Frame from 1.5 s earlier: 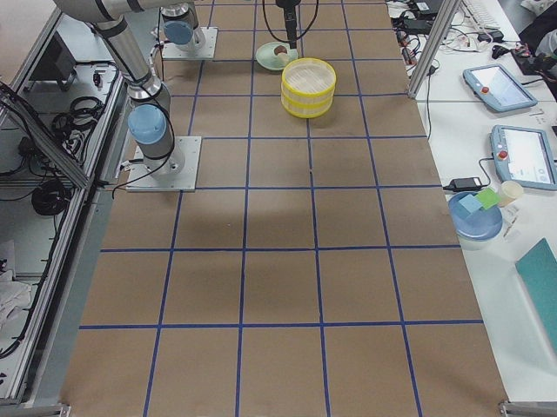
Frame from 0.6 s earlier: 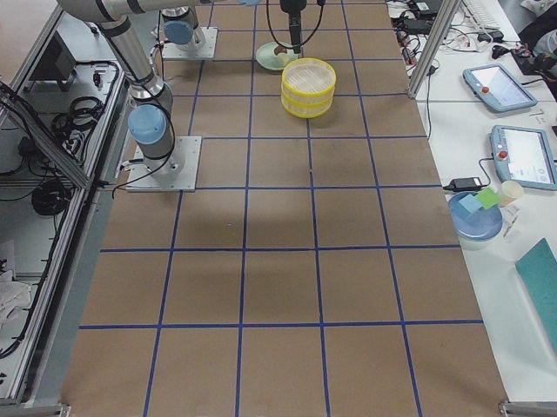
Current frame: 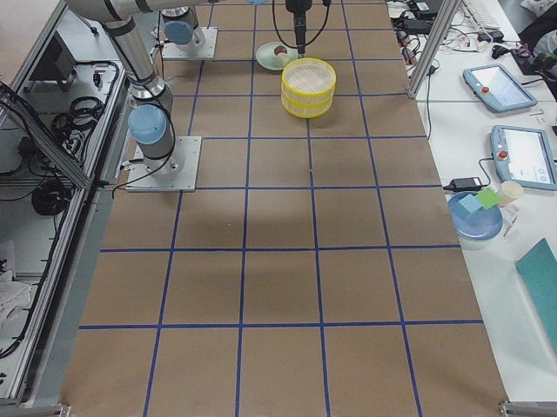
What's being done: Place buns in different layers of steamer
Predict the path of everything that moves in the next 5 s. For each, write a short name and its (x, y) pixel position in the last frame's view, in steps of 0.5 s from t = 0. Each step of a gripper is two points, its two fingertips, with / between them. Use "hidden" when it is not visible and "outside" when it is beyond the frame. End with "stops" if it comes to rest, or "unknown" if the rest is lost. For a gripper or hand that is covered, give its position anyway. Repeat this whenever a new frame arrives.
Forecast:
yellow upper steamer layer: (308, 82) (308, 82) (308, 82) (308, 82) (308, 82) (308, 82) (308, 82) (307, 82) (305, 85) (302, 88) (300, 90)
robot's left gripper: outside outside outside/(285, 5) (279, 15)/(278, 25) (282, 29)/(277, 37) (288, 43)/(281, 48) (291, 49)/(282, 55) (293, 53)/(284, 59) (292, 55)/(284, 60) (290, 56)/(288, 57) (298, 47)/(297, 48)
robot's right gripper: (302, 38)/(302, 54) (303, 37)/(303, 54) (305, 43)/(305, 59) (316, 61)/(314, 76) (312, 78)/(311, 93) (310, 88)/(309, 101) (308, 94)/(307, 98) (307, 94)/(307, 96) (303, 86)/(303, 87) (302, 96)/(302, 97) (301, 106)/(302, 107)

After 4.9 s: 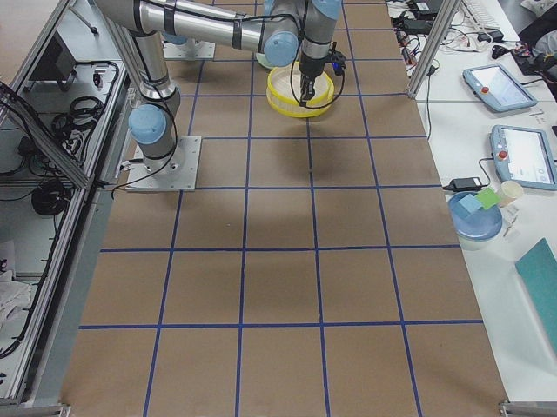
yellow upper steamer layer: (300, 89) (300, 90) (300, 91) (300, 91) (301, 90) (302, 89) (305, 86) (313, 79) stops
robot's left gripper: (296, 50)/(295, 50) (306, 41)/(306, 42) (318, 50)/(318, 50) (317, 67)/(317, 67) (319, 66)/(316, 70) (314, 41)/(308, 51) (301, 18)/(299, 29) (285, 30)/(281, 39) (281, 38)/(277, 48) (279, 43)/(275, 53) (278, 46)/(275, 55)
robot's right gripper: (302, 105)/(302, 106) (301, 106)/(301, 108) (301, 106)/(301, 108) (300, 106)/(301, 107) (301, 106)/(301, 107) (302, 106)/(303, 107) (306, 101)/(306, 102) (311, 94)/(310, 95) (309, 94)/(309, 95) stops

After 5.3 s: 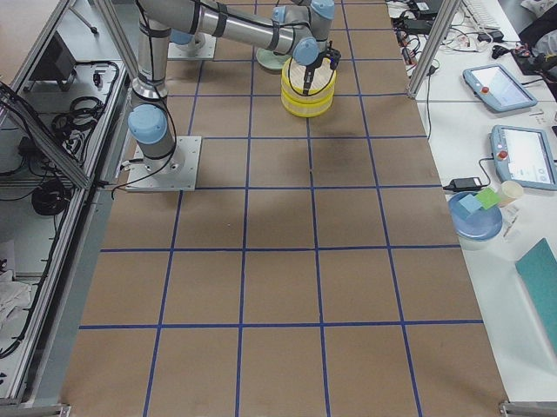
brown bun: (279, 50) hidden hidden hidden hidden hidden hidden hidden (313, 48) (309, 64) (306, 79)
robot's left gripper: (278, 48)/(275, 55) (282, 52)/(282, 54) (292, 42)/(292, 44) (295, 27)/(295, 28) (296, 13)/(296, 13) (298, 10)/(298, 11) (303, 19)/(303, 20) (311, 36)/(311, 37) (310, 53)/(311, 53) (308, 48)/(313, 54) (306, 44)/(312, 52)
robot's right gripper: (306, 93)/(305, 95) (308, 92)/(308, 93) (308, 94)/(308, 95) (308, 94)/(307, 95) (307, 95)/(306, 97) (307, 93)/(306, 96) (305, 52)/(302, 66) (286, 38)/(284, 54) (287, 42)/(289, 58) (304, 39)/(303, 55) (302, 41)/(300, 58)

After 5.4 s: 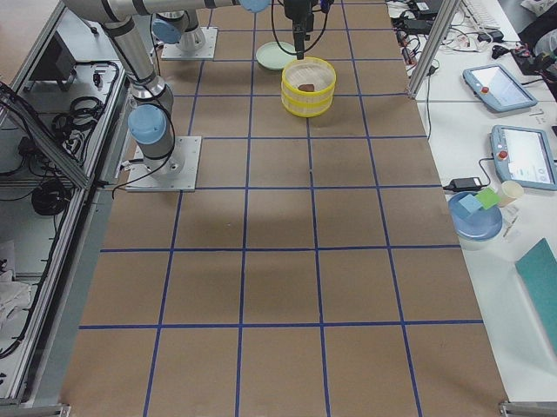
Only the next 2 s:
robot's left gripper: (304, 28)/(306, 39) outside/(303, 9) outside outside outside

